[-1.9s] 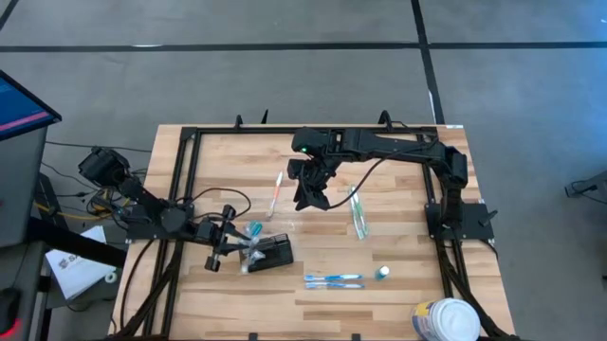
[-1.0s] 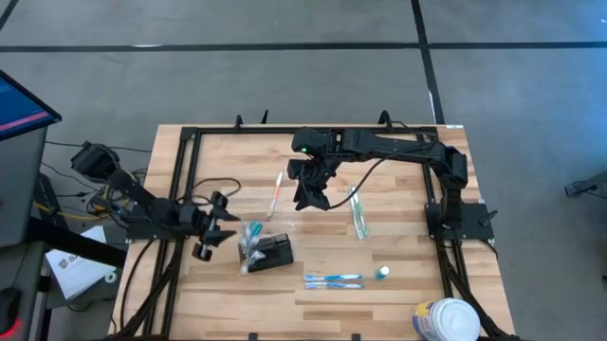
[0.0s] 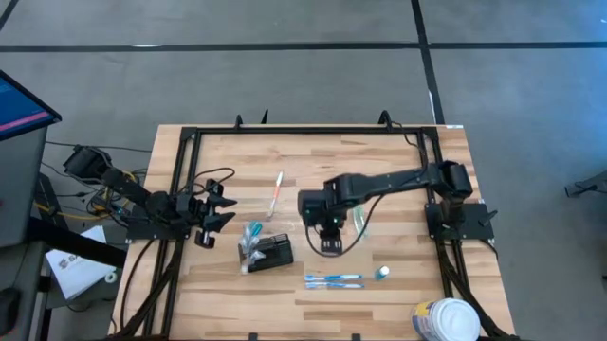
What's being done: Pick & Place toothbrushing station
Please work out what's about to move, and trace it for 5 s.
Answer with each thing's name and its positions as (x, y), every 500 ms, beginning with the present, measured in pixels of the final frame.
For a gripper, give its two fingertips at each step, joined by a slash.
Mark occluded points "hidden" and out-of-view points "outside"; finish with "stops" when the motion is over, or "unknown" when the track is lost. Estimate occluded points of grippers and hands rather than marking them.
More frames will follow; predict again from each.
robot's right gripper: (326, 241)/(326, 234) (338, 250)/(338, 243) (348, 256)/(348, 248) (362, 259)/(364, 250) (378, 267)/(382, 259) (391, 245)/(394, 239) (392, 244)/(393, 242) (396, 248)/(397, 247) (401, 256)/(402, 254) (401, 253)/(401, 253) (401, 250)/(401, 250)

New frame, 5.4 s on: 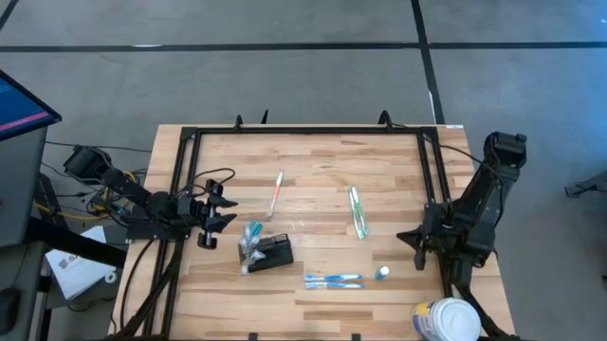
robot's right gripper: (397, 235)/(397, 235) (396, 231)/(396, 231) (384, 231)/(384, 231) (373, 241)/(373, 241) (372, 240)/(372, 240) (374, 241)/(374, 241) (380, 253)/(380, 253) (383, 256)/(383, 256) (385, 260)/(385, 260) (386, 262)/(384, 259) (388, 267)/(383, 258)

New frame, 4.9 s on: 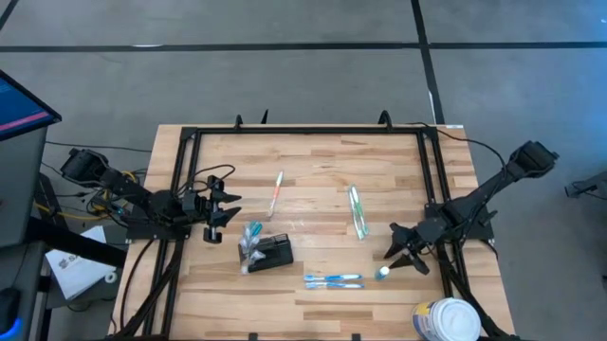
robot's right gripper: (389, 268)/(385, 259) (389, 270)/(384, 259) (387, 269)/(382, 257) (386, 271)/(380, 258) (384, 273)/(378, 259) (384, 274)/(378, 260) (387, 278)/(380, 263) (382, 279)/(376, 264) (375, 283)/(371, 271) (373, 278)/(371, 272) (373, 277)/(371, 272)

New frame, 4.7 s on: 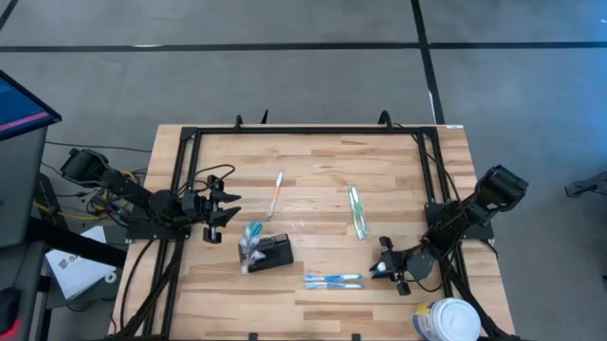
small teal toothpaste tube with white cap: (379, 271) (375, 268) (368, 262) (357, 248) (346, 232) (333, 226) (323, 225) (314, 224) hidden hidden hidden
robot's left gripper: (241, 198)/(241, 207) (241, 198)/(241, 207) (241, 198)/(241, 207) (242, 197)/(241, 206) (264, 203)/(264, 213) (280, 196)/(279, 206) (297, 209)/(295, 218) (300, 214)/(299, 223) (308, 217)/(307, 227) (313, 216)/(312, 226) (312, 220)/(312, 227)
robot's right gripper: (373, 278)/(371, 272) (371, 276)/(370, 272) (364, 272)/(364, 269) (354, 256)/(354, 252) (344, 243)/(344, 239) (331, 235)/(331, 232) (317, 231)/(316, 228) (312, 231)/(311, 227) stops

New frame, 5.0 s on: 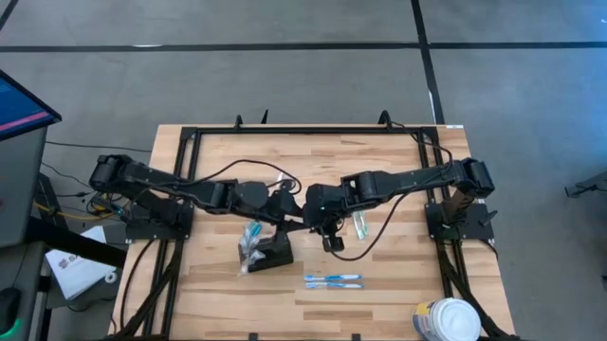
robot's left gripper: (312, 220)/(312, 227) (311, 223)/(311, 230) (308, 226)/(308, 233) (300, 236)/(299, 242) (297, 228)/(297, 232) (300, 214)/(301, 229) (306, 210)/(307, 226) (316, 214)/(316, 229) (313, 216)/(314, 227) stops

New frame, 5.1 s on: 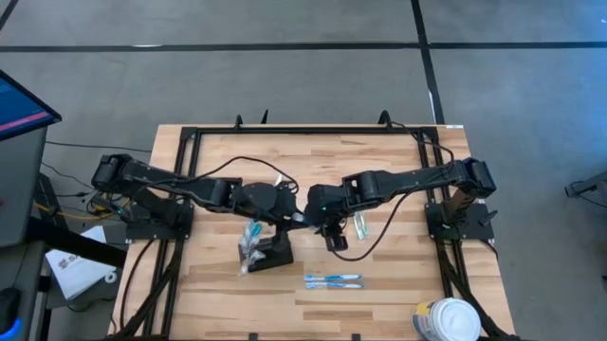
small teal toothpaste tube with white cap: (304, 222) (303, 224) (292, 235) (284, 240) (275, 246) (267, 251) stops
robot's left gripper: (309, 218)/(309, 224) (305, 221)/(305, 227) (294, 232)/(294, 238) (283, 238)/(283, 244) (271, 243)/(271, 249) (266, 247)/(267, 253) stops
robot's right gripper: (316, 232)/(314, 223) (323, 225)/(321, 212) stops

